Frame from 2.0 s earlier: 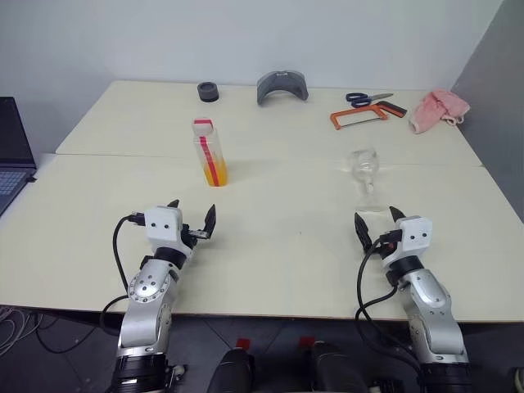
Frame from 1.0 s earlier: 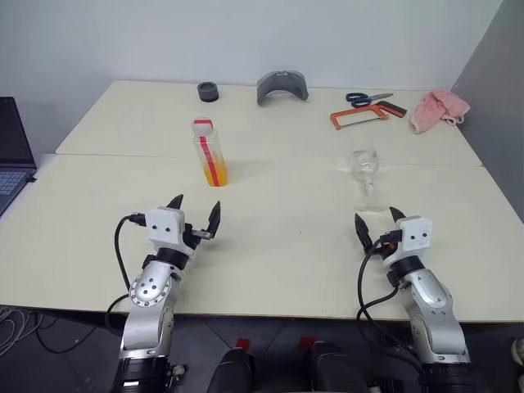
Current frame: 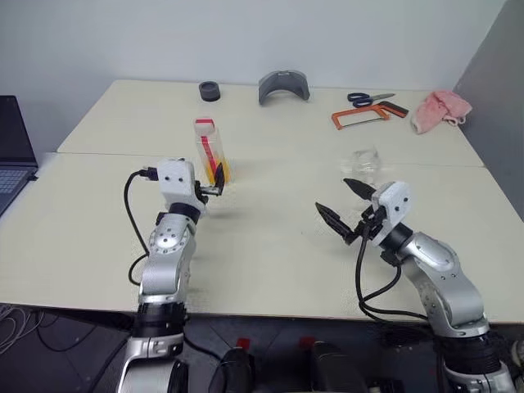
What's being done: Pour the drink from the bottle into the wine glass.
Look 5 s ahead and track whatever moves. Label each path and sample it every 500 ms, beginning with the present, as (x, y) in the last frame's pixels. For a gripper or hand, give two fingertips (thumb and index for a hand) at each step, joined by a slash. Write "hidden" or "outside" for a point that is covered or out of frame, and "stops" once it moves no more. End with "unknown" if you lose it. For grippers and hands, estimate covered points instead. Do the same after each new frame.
clear bottle of orange drink: (210, 156) (210, 156) (210, 156) (210, 156) (210, 156) (210, 156) (208, 159) (247, 169) (296, 197) (309, 208) (312, 212)
white bottle cap with red stripe: (203, 126) (203, 126) (203, 126) (203, 126) (203, 126) (203, 126) (204, 128) (243, 138) (296, 166) (312, 177) (316, 182)
left gripper: (183, 159)/(221, 162) (182, 146)/(219, 147) (185, 136)/(222, 138) (187, 133)/(225, 135) (188, 131)/(223, 132) (195, 132)/(219, 132) (195, 135)/(219, 136) (240, 142)/(263, 147) (305, 173)/(319, 185) (325, 189)/(334, 203) (330, 195)/(337, 209)
right gripper: (315, 202)/(343, 179) (304, 206)/(329, 184) (296, 205)/(320, 179) (291, 208)/(312, 179) (290, 207)/(311, 179) (290, 207)/(311, 178) (288, 205)/(310, 176) (290, 205)/(312, 174) (305, 213)/(325, 176) (294, 192)/(320, 160) (295, 191)/(319, 159)

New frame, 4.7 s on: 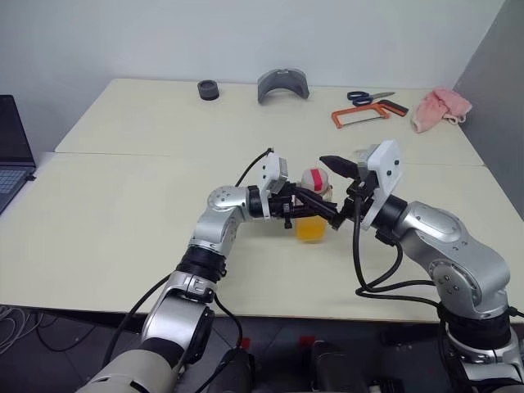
white bottle cap with red stripe: (315, 180) (316, 183) (317, 187) (317, 187) (318, 189) (318, 194) (313, 183) (313, 181) stops
left gripper: (329, 192)/(337, 206) (330, 196)/(337, 211) (331, 201)/(337, 215) (331, 201)/(337, 217) (331, 203)/(337, 219) (332, 207)/(336, 224) (326, 197)/(331, 213) (326, 195)/(332, 210) stops
right gripper: (292, 188)/(319, 157) (297, 193)/(318, 160) (302, 198)/(318, 163) (292, 189)/(314, 163) (297, 188)/(311, 170) (301, 203)/(310, 178) (303, 191)/(333, 168) (299, 184)/(324, 165) (295, 176)/(316, 162) (291, 179)/(309, 159) (290, 191)/(309, 155)

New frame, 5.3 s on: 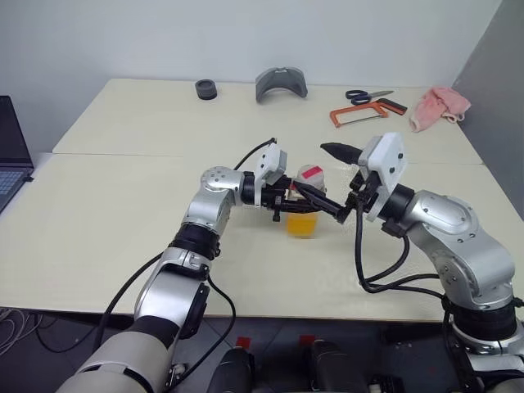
right gripper: (292, 181)/(320, 145) (301, 183)/(330, 148) (297, 186)/(325, 153) (291, 172)/(309, 155) (290, 185)/(303, 160) (293, 187)/(313, 151) (296, 183)/(320, 151) (307, 188)/(331, 156) (305, 201)/(326, 165) (293, 182)/(318, 147) (296, 180)/(322, 147)

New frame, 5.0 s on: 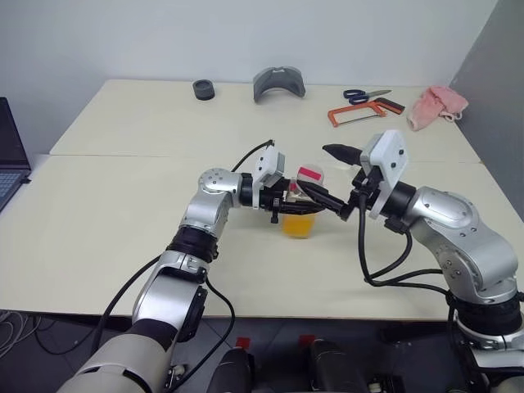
clear bottle of orange drink: (303, 206) (303, 206) (303, 206) (303, 206) (303, 206) (303, 207) (303, 208) (301, 208) (291, 204) (265, 188) (196, 163)
white bottle cap with red stripe: (309, 177) (309, 178) (309, 178) (309, 178) (310, 178) (310, 178) (310, 180) (323, 184) (381, 212) (402, 243) hidden
left gripper: (321, 193)/(326, 208) (321, 193)/(326, 208) (321, 193)/(326, 208) (321, 193)/(325, 208) (321, 193)/(325, 209) (321, 194)/(326, 209) (321, 195)/(326, 211) (319, 195)/(323, 211) (307, 191)/(314, 205) (275, 172)/(286, 183) (191, 142)/(213, 147)
right gripper: (296, 180)/(322, 147) (300, 182)/(326, 149) (301, 187)/(326, 154) (299, 190)/(322, 157) (296, 191)/(317, 158) (292, 183)/(312, 155) (295, 182)/(307, 163) (307, 187)/(318, 168) (364, 213)/(380, 199) (355, 235)/(382, 215) (261, 199)/(283, 170)

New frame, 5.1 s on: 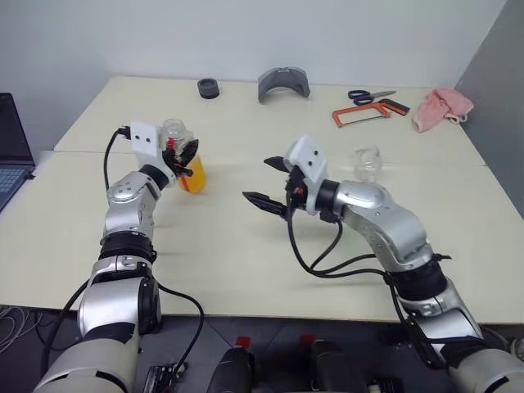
clear bottle of orange drink: (183, 158) (167, 159) (165, 161) (165, 161) (167, 161) (162, 162) (161, 162) (161, 162) (165, 162) (167, 163) (168, 165)
clear wine glass: (368, 176) (365, 175) (363, 175) (363, 175) hidden (362, 176) (358, 175) (356, 171) (358, 158) (357, 162) (355, 170)
left gripper: (174, 136)/(198, 139) (155, 140)/(182, 143) (150, 161)/(188, 163) (160, 192)/(197, 197) (224, 203)/(247, 224) (268, 206)/(278, 240) (277, 211)/(284, 247) (279, 211)/(287, 247) (279, 208)/(287, 243) stops
right gripper: (242, 192)/(264, 160) (227, 199)/(246, 166) (228, 210)/(247, 175) (257, 215)/(278, 185) (325, 170)/(344, 157) (354, 174)/(360, 168) (354, 183)/(359, 177) (359, 183)/(364, 177) (358, 181)/(364, 176) (355, 192)/(361, 187) (345, 205)/(351, 201)

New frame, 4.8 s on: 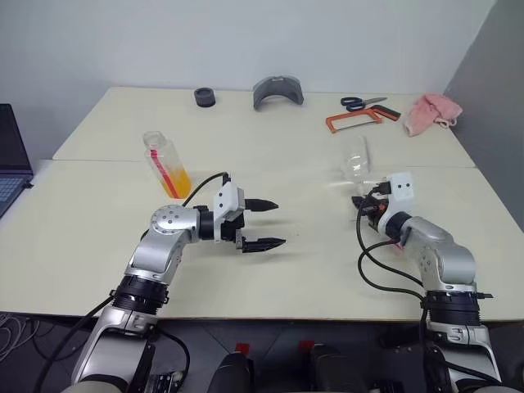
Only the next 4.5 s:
clear wine glass: (357, 170) (351, 170) (331, 156) (311, 140) (293, 131) (285, 123) (279, 117) (299, 134) (327, 166) (357, 200)
right gripper: (351, 198)/(358, 195) (335, 215)/(340, 211) (334, 221)/(340, 218) (322, 221)/(343, 209) (314, 220)/(341, 205) (314, 214)/(342, 199) (318, 209)/(346, 195) (323, 204)/(352, 188) (333, 206)/(362, 191) (345, 210)/(374, 196)
human hand: outside outside outside outside outside outside (309, 85)/(289, 79) (458, 135)/(445, 131) outside outside

